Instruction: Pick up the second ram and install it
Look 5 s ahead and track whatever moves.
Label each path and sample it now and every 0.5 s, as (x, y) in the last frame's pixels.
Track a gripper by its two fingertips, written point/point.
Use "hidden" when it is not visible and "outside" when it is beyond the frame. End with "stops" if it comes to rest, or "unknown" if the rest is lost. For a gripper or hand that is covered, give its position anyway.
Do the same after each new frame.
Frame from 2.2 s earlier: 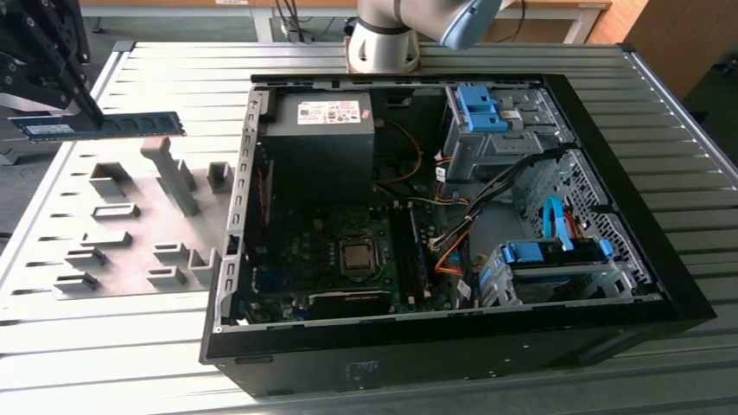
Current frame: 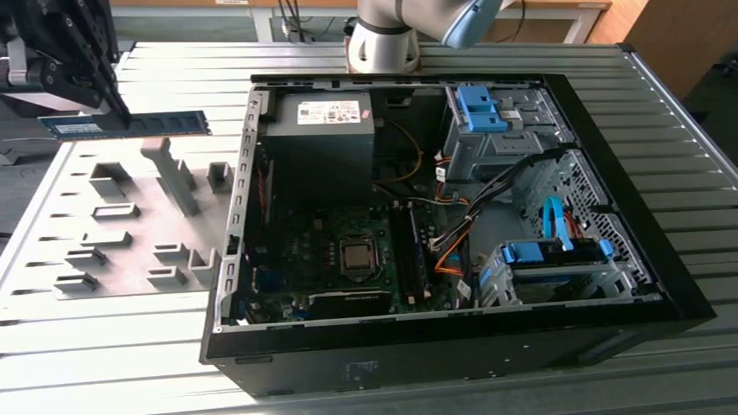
blue RAM stick: (125, 124) (131, 124) (137, 124) (143, 124) (149, 124) (157, 124) (166, 123) (173, 123) (181, 123) (188, 123) (196, 123)
gripper: (113, 142)/(112, 145) (119, 142)/(117, 145) (125, 141)/(123, 145) (131, 141)/(130, 145) (137, 141)/(136, 144) (144, 140)/(143, 144) (152, 140)/(152, 143) (161, 140)/(160, 143) (169, 139)/(169, 143) (177, 139)/(176, 142) (185, 139)/(184, 142)

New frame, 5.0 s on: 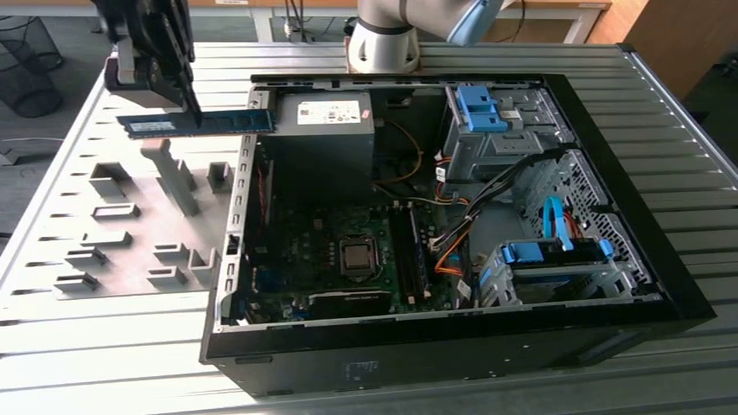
blue RAM stick: (196, 123) (201, 123) (204, 123) (204, 123) (207, 123) (213, 123) (225, 123) (236, 122) (248, 122) (259, 121) (269, 121)
gripper: (185, 139)/(184, 142) (191, 138)/(190, 142) (193, 138)/(193, 142) (193, 138)/(193, 142) (195, 138)/(194, 142) (201, 138)/(200, 141) (211, 137)/(211, 141) (224, 137)/(223, 140) (235, 136)/(235, 140) (247, 136)/(247, 139) (256, 135)/(256, 139)

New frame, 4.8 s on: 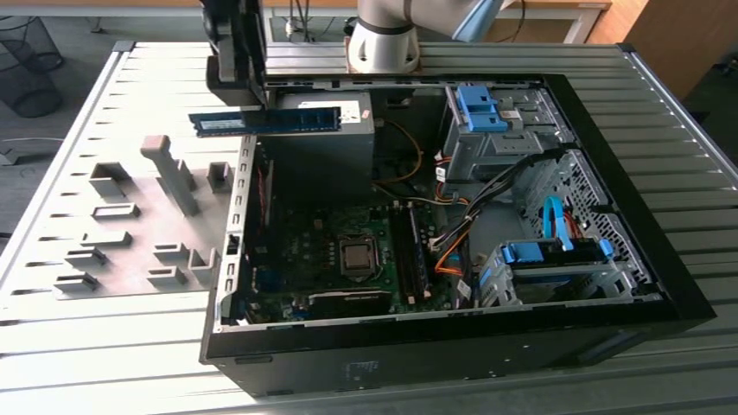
blue RAM stick: (265, 121) (274, 121) (283, 121) (298, 121) (320, 120) (335, 120) (351, 120) (367, 120) (381, 120) (400, 120) (416, 120)
gripper: (253, 135)/(253, 139) (261, 135)/(261, 138) (271, 135)/(271, 138) (283, 134)/(283, 137) (312, 133)/(312, 136) (325, 132)/(325, 135) (339, 131)/(339, 135) (356, 131)/(356, 134) (373, 130)/(373, 133) (391, 130)/(392, 133) (406, 130)/(406, 133)

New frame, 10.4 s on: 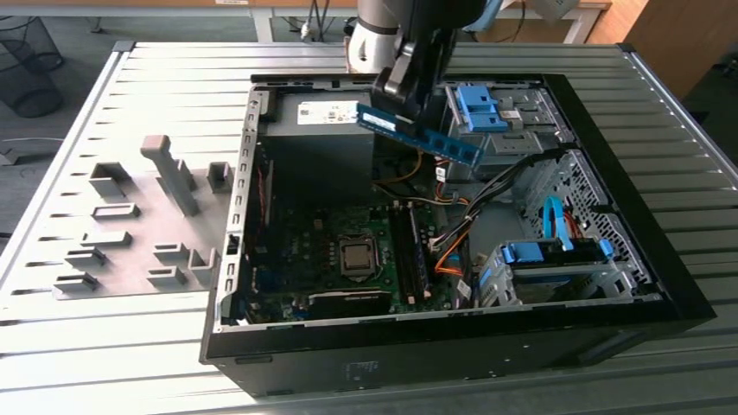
blue RAM stick: (419, 135) (419, 136) (419, 138) (418, 140) (417, 142) (416, 144) (416, 145) (415, 147) (415, 149) (415, 153) (415, 158)

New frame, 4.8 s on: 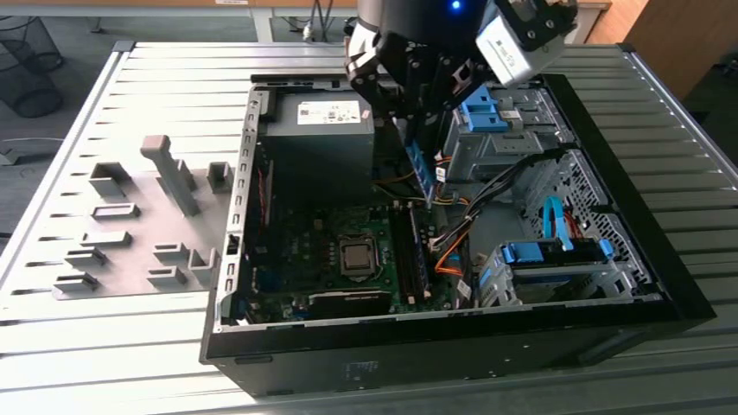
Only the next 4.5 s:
blue RAM stick: (415, 156) (414, 161) (413, 167) (412, 173) (411, 179) (409, 185) (408, 190) (408, 196) (407, 202) (405, 208)
gripper: (411, 151)/(407, 151) (411, 153)/(407, 154) (411, 158)/(407, 158) (411, 163)/(407, 163) (410, 168)/(406, 168) (409, 173)/(405, 173) (408, 179)/(405, 179) (407, 185)/(404, 185) (406, 190)/(403, 190) (404, 195)/(400, 195)

